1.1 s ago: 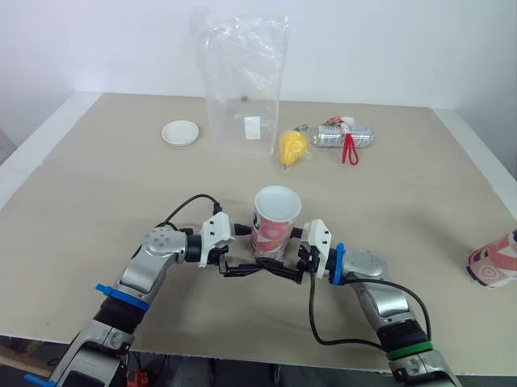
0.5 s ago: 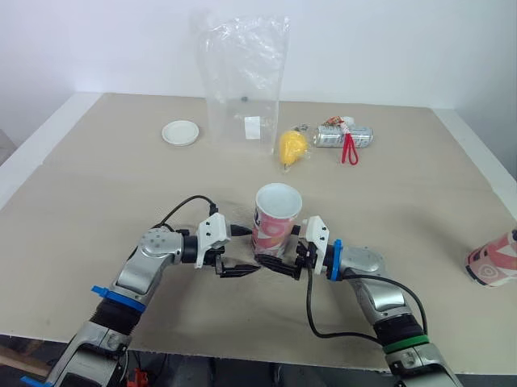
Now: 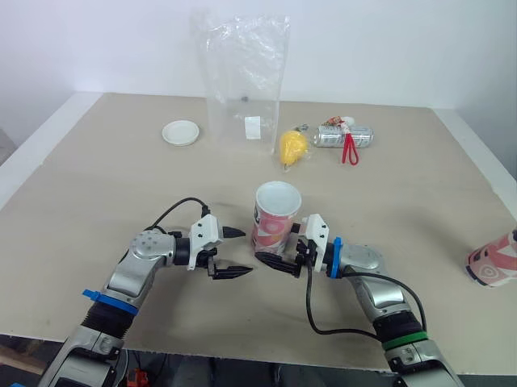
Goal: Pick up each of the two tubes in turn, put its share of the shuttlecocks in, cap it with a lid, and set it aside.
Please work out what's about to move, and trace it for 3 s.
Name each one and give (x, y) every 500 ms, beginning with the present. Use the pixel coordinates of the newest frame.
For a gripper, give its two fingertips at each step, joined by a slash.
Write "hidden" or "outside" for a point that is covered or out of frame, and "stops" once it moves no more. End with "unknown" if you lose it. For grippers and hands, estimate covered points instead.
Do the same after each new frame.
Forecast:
pink patterned tube with white lid: (275, 219) (276, 220) (334, 215) (424, 211) (445, 215) (450, 219) (450, 220)
left gripper: (246, 234)/(254, 269) (250, 234)/(258, 268) (259, 231)/(267, 267) (270, 227)/(279, 264) (275, 223)/(284, 260) stops
right gripper: (254, 254)/(265, 223) (255, 252)/(267, 225) (303, 242)/(325, 222) (376, 228)/(412, 221) (395, 230)/(431, 227) (398, 241)/(437, 241) (399, 255)/(439, 258)

